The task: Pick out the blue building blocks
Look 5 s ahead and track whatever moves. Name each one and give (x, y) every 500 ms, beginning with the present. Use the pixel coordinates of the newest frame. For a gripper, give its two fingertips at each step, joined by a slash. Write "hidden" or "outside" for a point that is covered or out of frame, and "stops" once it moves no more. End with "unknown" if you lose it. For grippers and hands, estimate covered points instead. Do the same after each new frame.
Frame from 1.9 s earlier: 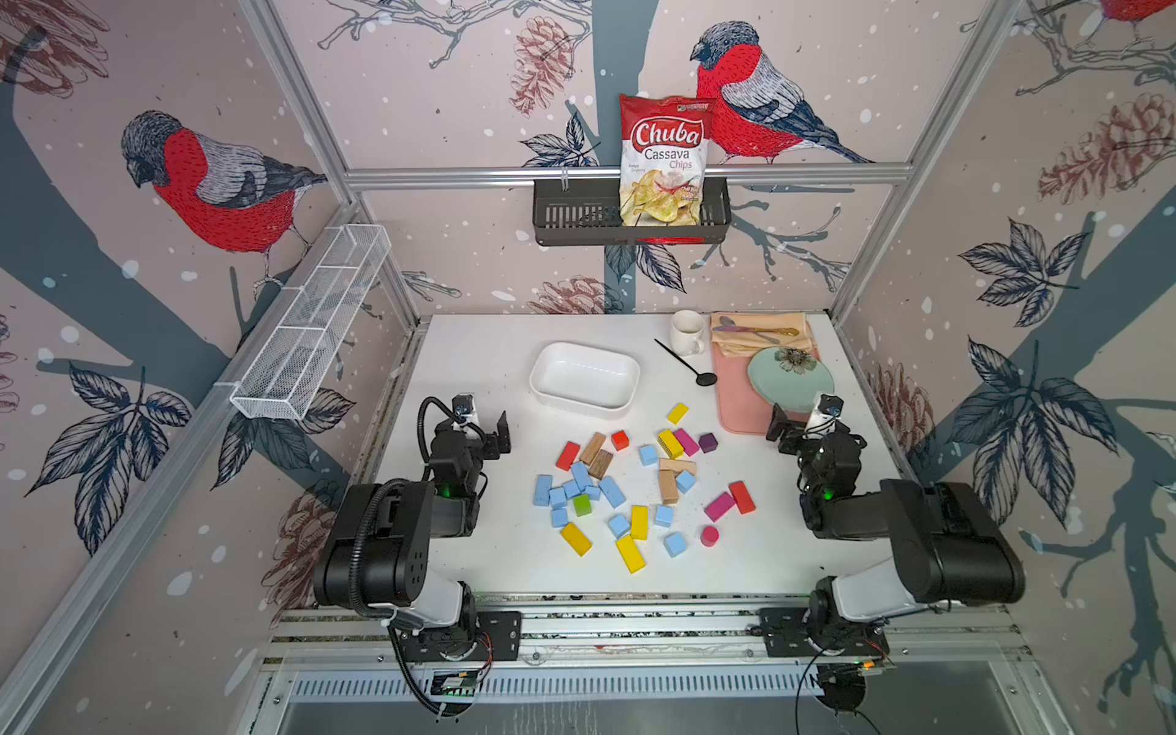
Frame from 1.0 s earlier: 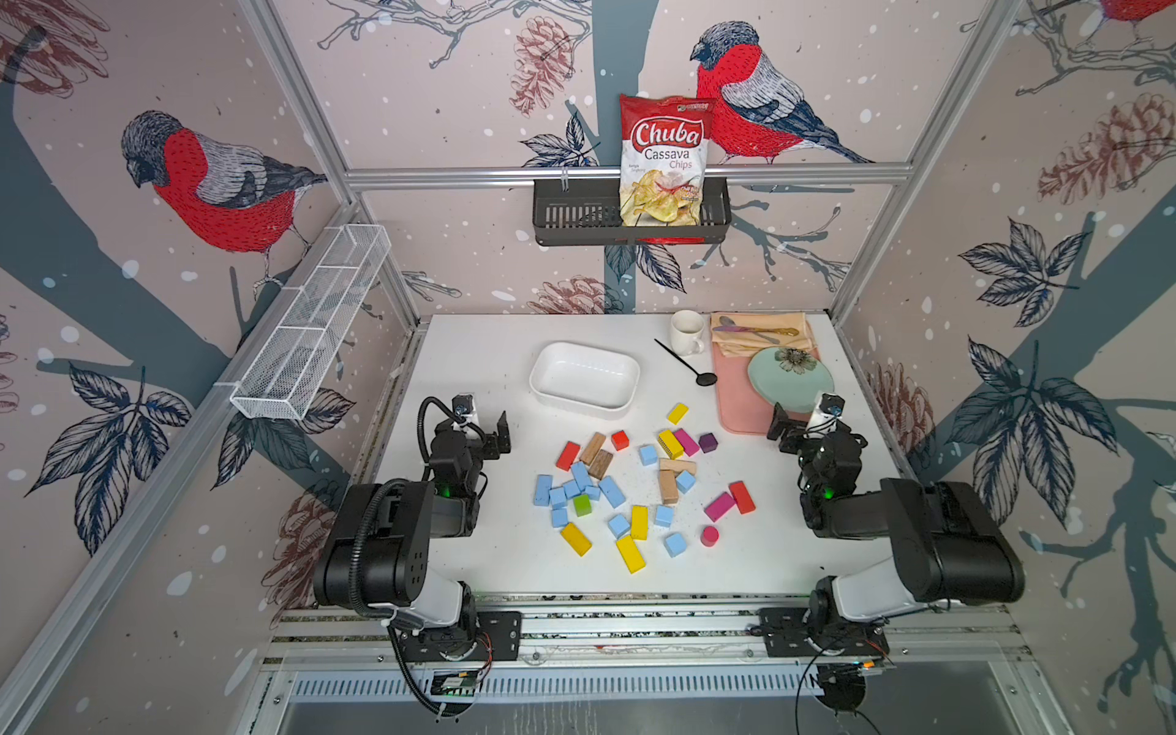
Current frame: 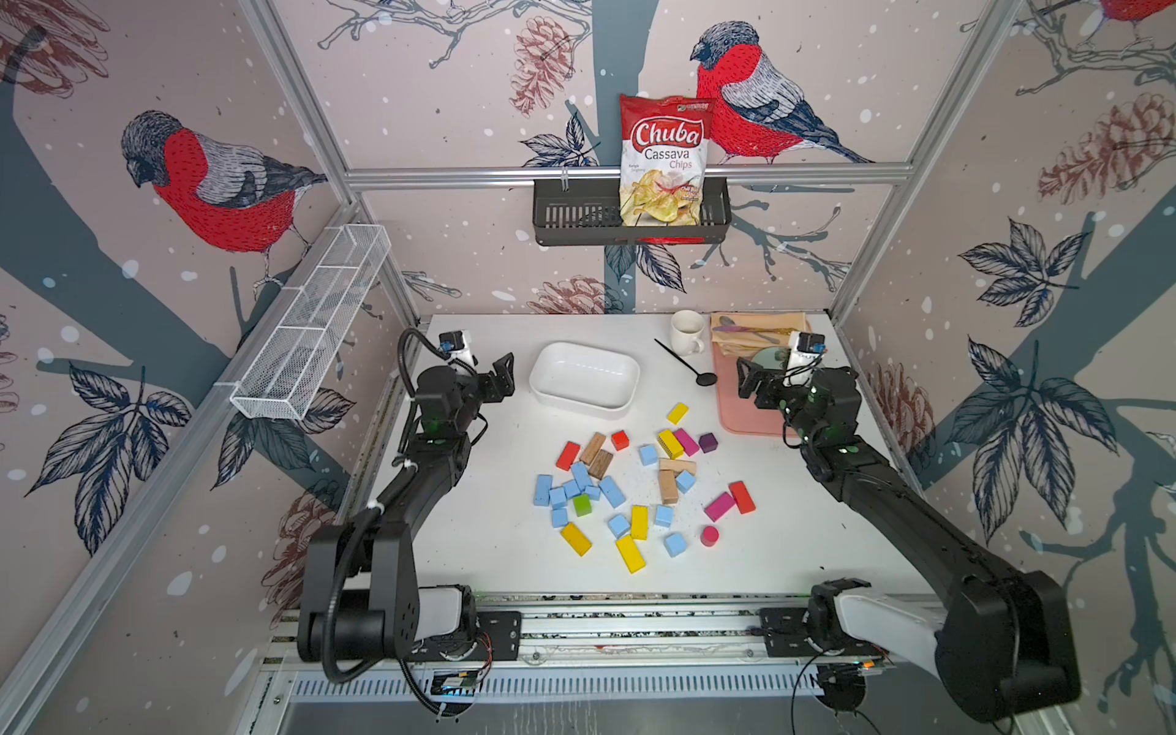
white rectangular tray: (584, 379) (584, 379) (586, 379) (595, 379) (616, 377) stops
robot's left gripper: (477, 358)/(513, 355) (525, 350)/(545, 350) (541, 362)/(546, 361) (549, 372)/(552, 371) (565, 373)/(568, 372) (561, 374)/(576, 370) (542, 352)/(579, 349) (519, 364)/(562, 367) (525, 388)/(567, 402) (542, 399)/(579, 425) (541, 401)/(578, 427)
robot's right gripper: (739, 360)/(782, 363) (720, 383)/(761, 383) (710, 396)/(751, 394) (709, 398)/(751, 397) (707, 396)/(747, 400) (712, 395)/(752, 403) (686, 408)/(729, 405) (644, 447)/(686, 432) (631, 461)/(664, 451) (637, 451)/(662, 445) (641, 452)/(656, 448)

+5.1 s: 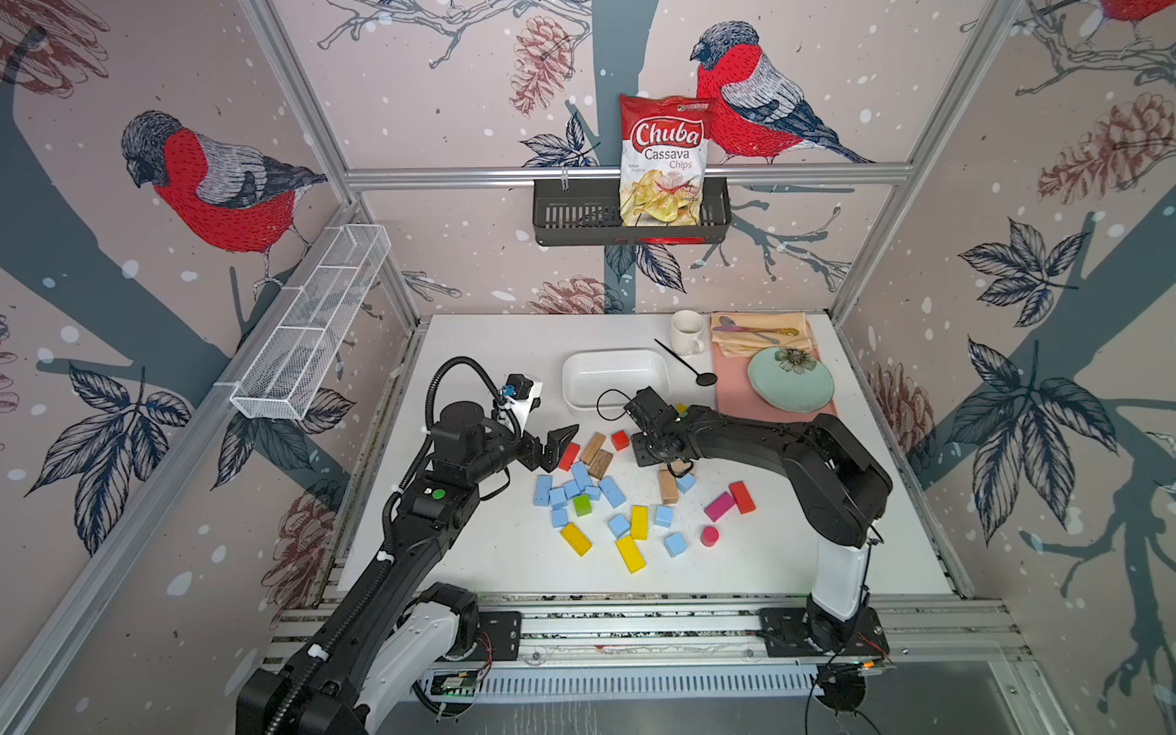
robot's left gripper: (540, 400)/(577, 426) (536, 401)/(574, 426) (535, 401)/(574, 426) (534, 400)/(573, 426) (532, 400)/(572, 425) (532, 400)/(572, 425) (529, 399)/(570, 423) (503, 398)/(550, 408) (487, 414)/(530, 409) (515, 450)/(551, 439) (539, 471)/(568, 461)
robot's right gripper: (641, 451)/(655, 447) (641, 431)/(654, 429) (642, 369)/(655, 368) (642, 355)/(654, 354) (638, 356)/(651, 355) (638, 362)/(650, 361) (629, 358)/(652, 356) (616, 343)/(657, 337) (648, 384)/(691, 372) (669, 407)/(711, 392) (673, 416)/(714, 402)

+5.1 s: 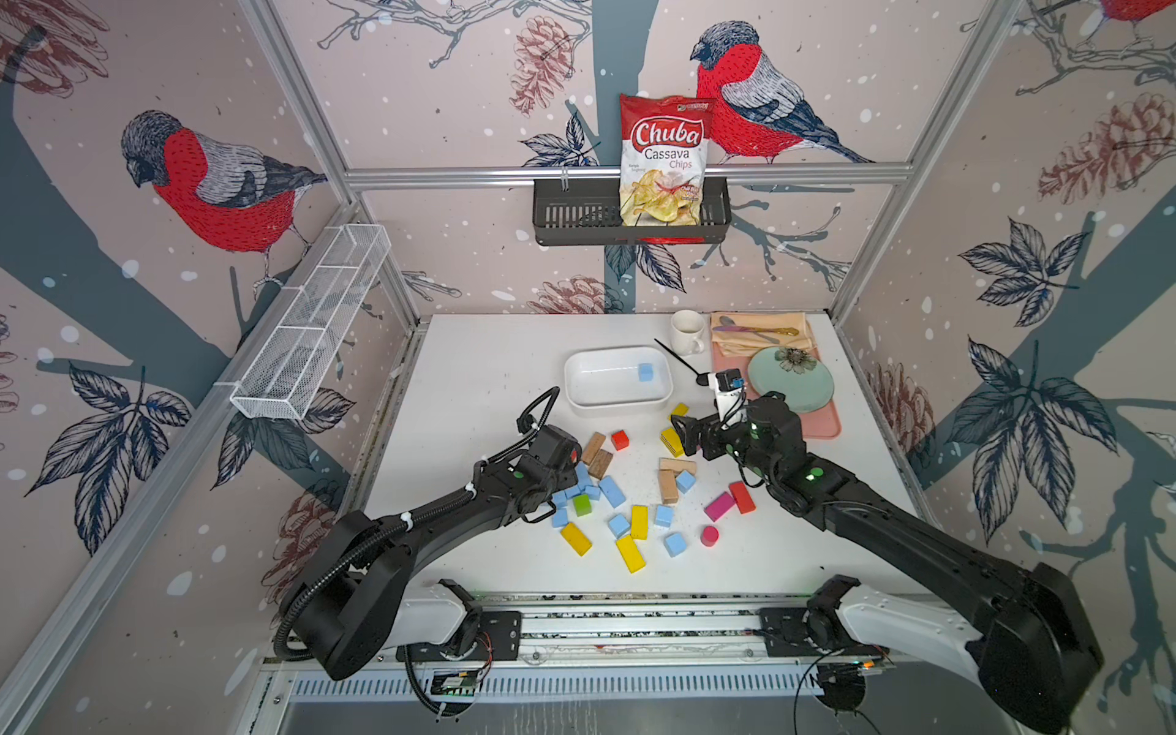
robot's left gripper: (540, 475)/(568, 465) (542, 496)/(566, 487) (545, 492)/(565, 485) (551, 490)/(570, 484) (551, 490)/(567, 486) (555, 473)/(569, 470) (561, 425)/(576, 422) (581, 376)/(595, 374) (606, 351)/(619, 349) (622, 346)/(634, 345) (628, 351)/(640, 351)

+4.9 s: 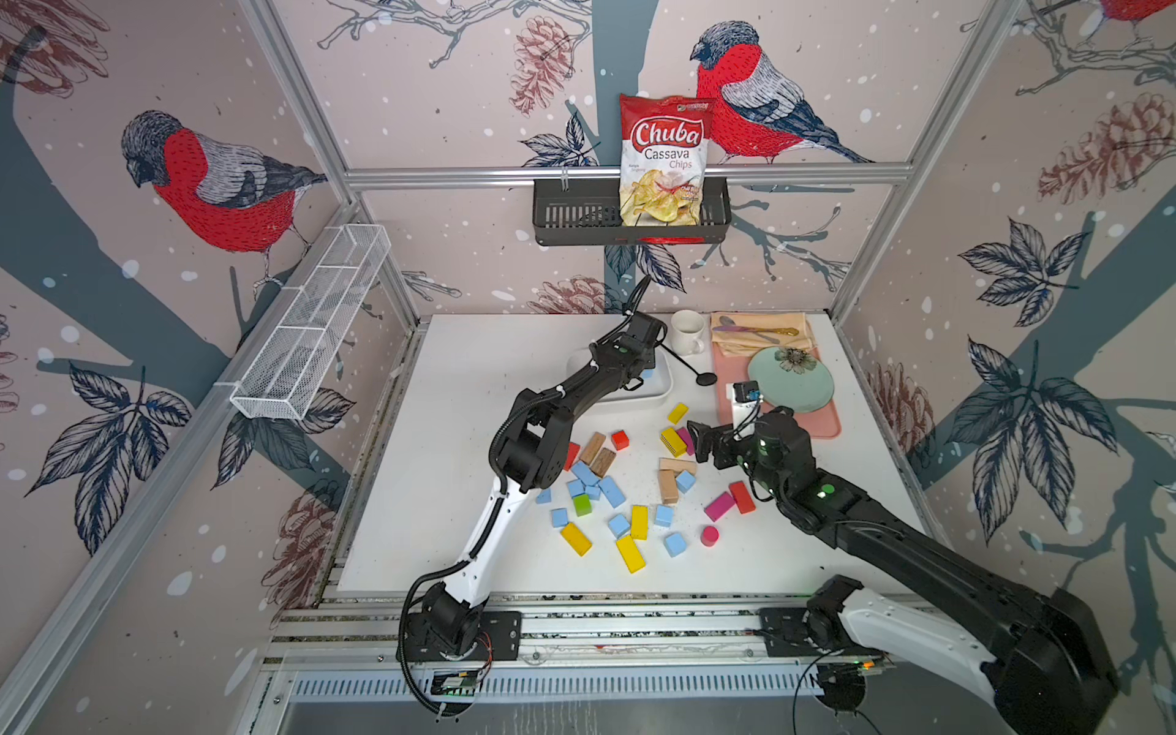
robot's left gripper: (628, 350)/(639, 349) (629, 355)/(640, 355) (627, 350)/(650, 349) (609, 344)/(644, 342) (562, 402)/(602, 400) (526, 457)/(566, 450) (527, 481)/(557, 474) (534, 485)/(550, 481) (538, 480)/(551, 476) (550, 441)/(563, 438) (578, 393)/(592, 390)
robot's right gripper: (689, 424)/(733, 413) (690, 424)/(734, 414) (690, 423)/(734, 413) (691, 425)/(735, 414) (676, 429)/(718, 415) (664, 433)/(705, 416) (663, 438)/(703, 420) (667, 437)/(709, 422) (666, 432)/(709, 417) (668, 420)/(710, 407) (671, 414)/(711, 403)

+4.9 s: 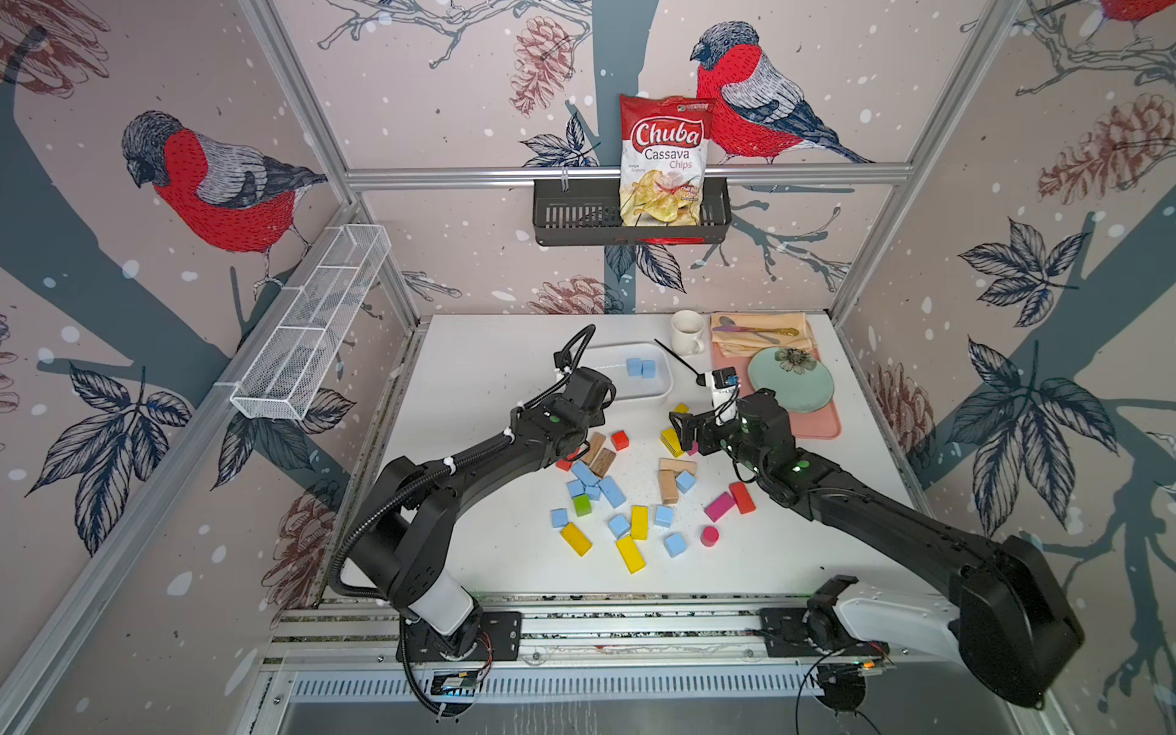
robot's left gripper: (573, 400)/(586, 398) (589, 371)/(602, 369) (601, 357)/(614, 355) (609, 360)/(620, 358) (613, 364)/(625, 362) (613, 366)/(626, 364) (608, 356)/(632, 353) (592, 367)/(632, 368) (590, 387)/(630, 395) (614, 395)/(649, 417) (618, 401)/(650, 429)
robot's right gripper: (671, 415)/(711, 403) (673, 414)/(712, 402) (674, 415)/(713, 403) (677, 415)/(717, 404) (677, 415)/(716, 406) (676, 415)/(716, 407) (675, 415)/(715, 407) (671, 421)/(711, 411) (669, 448)/(711, 434) (679, 470)/(717, 459) (680, 481)/(711, 472)

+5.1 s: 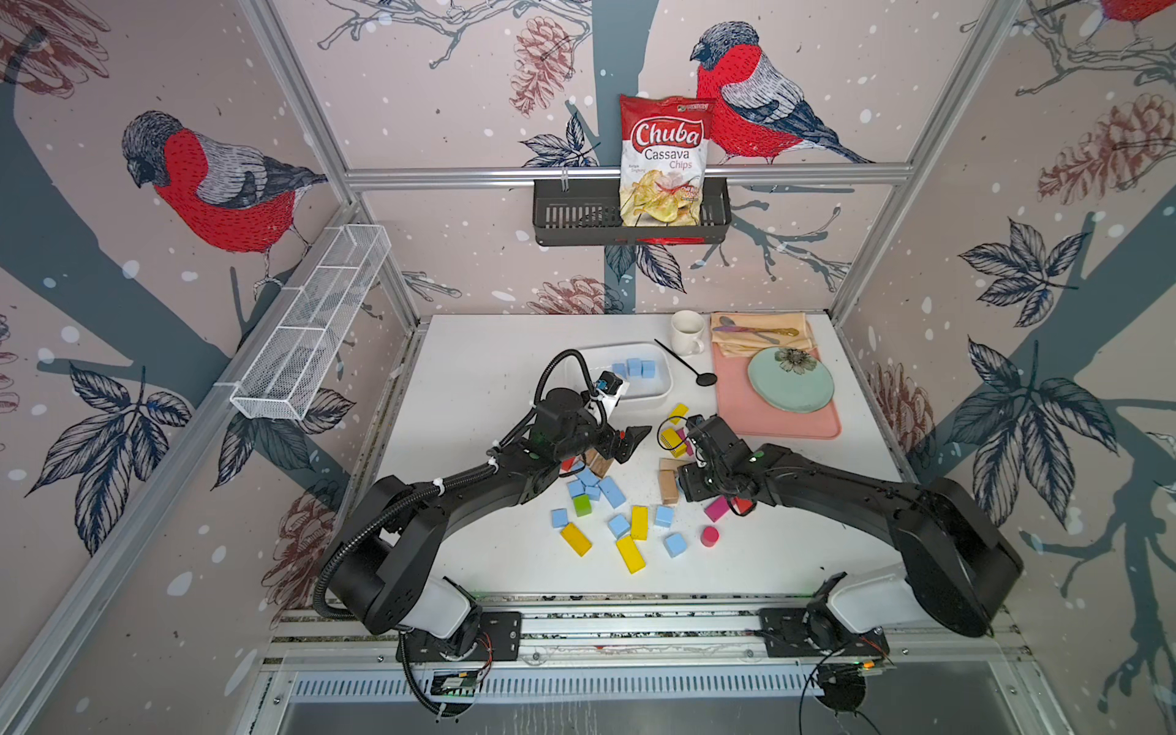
robot's left gripper: (619, 400)/(650, 428) (619, 400)/(650, 428) (616, 398)/(648, 426) (602, 395)/(637, 421) (588, 392)/(627, 416) (578, 390)/(619, 412) (563, 392)/(606, 410) stops
robot's right gripper: (680, 482)/(709, 474) (677, 486)/(701, 478) (675, 485)/(693, 479) (678, 481)/(689, 477) (675, 444)/(688, 440) (656, 395)/(669, 392) (632, 371)/(644, 368) (612, 363)/(623, 360) (603, 368)/(614, 366) (597, 370)/(609, 368) (589, 369)/(610, 364)

